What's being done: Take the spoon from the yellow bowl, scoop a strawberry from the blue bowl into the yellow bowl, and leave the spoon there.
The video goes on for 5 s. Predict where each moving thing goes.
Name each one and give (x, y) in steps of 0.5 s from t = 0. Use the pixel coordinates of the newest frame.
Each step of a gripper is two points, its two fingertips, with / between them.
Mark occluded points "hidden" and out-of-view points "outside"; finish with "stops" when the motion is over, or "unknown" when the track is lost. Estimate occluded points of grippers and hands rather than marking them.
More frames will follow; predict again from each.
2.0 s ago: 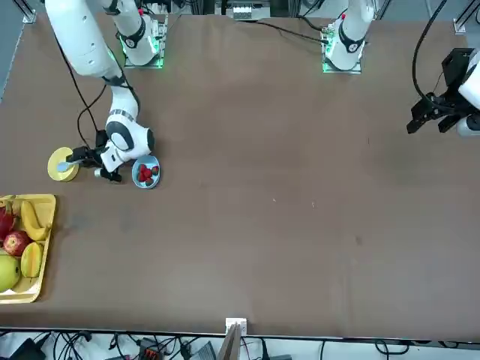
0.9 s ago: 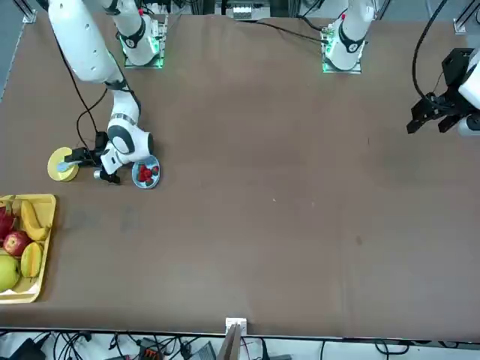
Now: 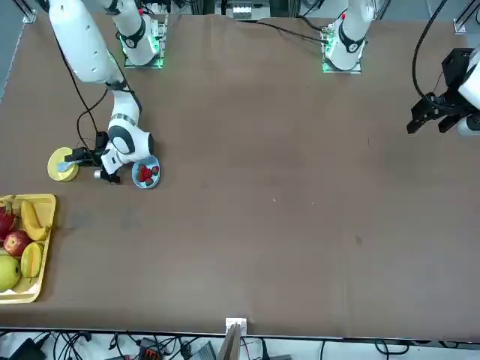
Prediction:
left gripper: (65, 157)/(71, 165) (66, 158)/(70, 165) (66, 159)/(70, 165) (66, 160)/(70, 165) (67, 160)/(70, 165) (68, 160)/(70, 165) (67, 162)/(68, 166) (65, 164)/(67, 168) (65, 164)/(67, 168) (65, 164)/(67, 167) (89, 151)/(91, 155)

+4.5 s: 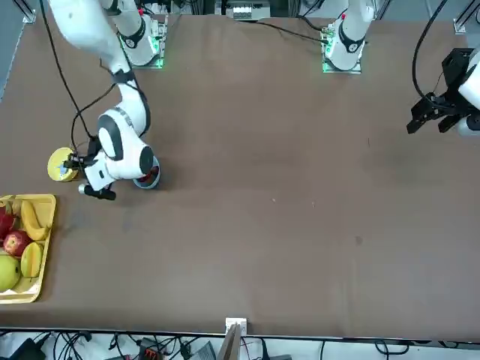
light blue spoon: (65, 167) hidden (145, 164) (143, 169) (142, 173) (143, 172) (145, 166) stops
left gripper: (65, 164)/(67, 167) (89, 151)/(91, 155) (138, 160)/(137, 164) (138, 164)/(137, 168) (138, 168)/(136, 172) (139, 166)/(137, 169) (140, 159)/(138, 164) (139, 159)/(138, 163) (141, 160)/(139, 165) stops

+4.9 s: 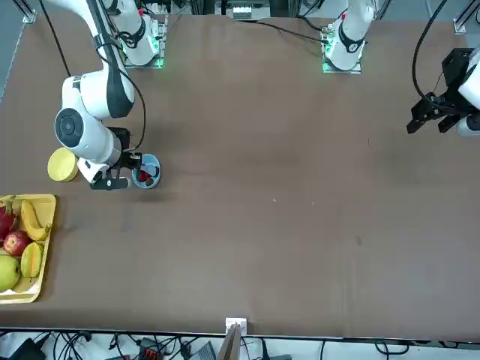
left gripper: (142, 162)/(140, 166) (141, 163)/(140, 168) (141, 166)/(139, 170) (141, 168)/(139, 172) (142, 169)/(139, 172) (142, 169)/(140, 173) (143, 169)/(140, 173) (144, 169)/(141, 172) (148, 168)/(143, 170) stops

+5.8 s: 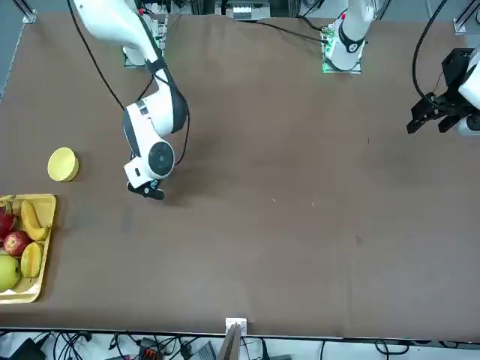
left gripper: (149, 166)/(145, 168) (148, 164)/(147, 167) (147, 162)/(148, 167) (148, 164)/(150, 168) (150, 165)/(152, 169) (151, 165)/(153, 169) (152, 166)/(154, 169) (154, 168)/(156, 172) (155, 170)/(157, 174) stops

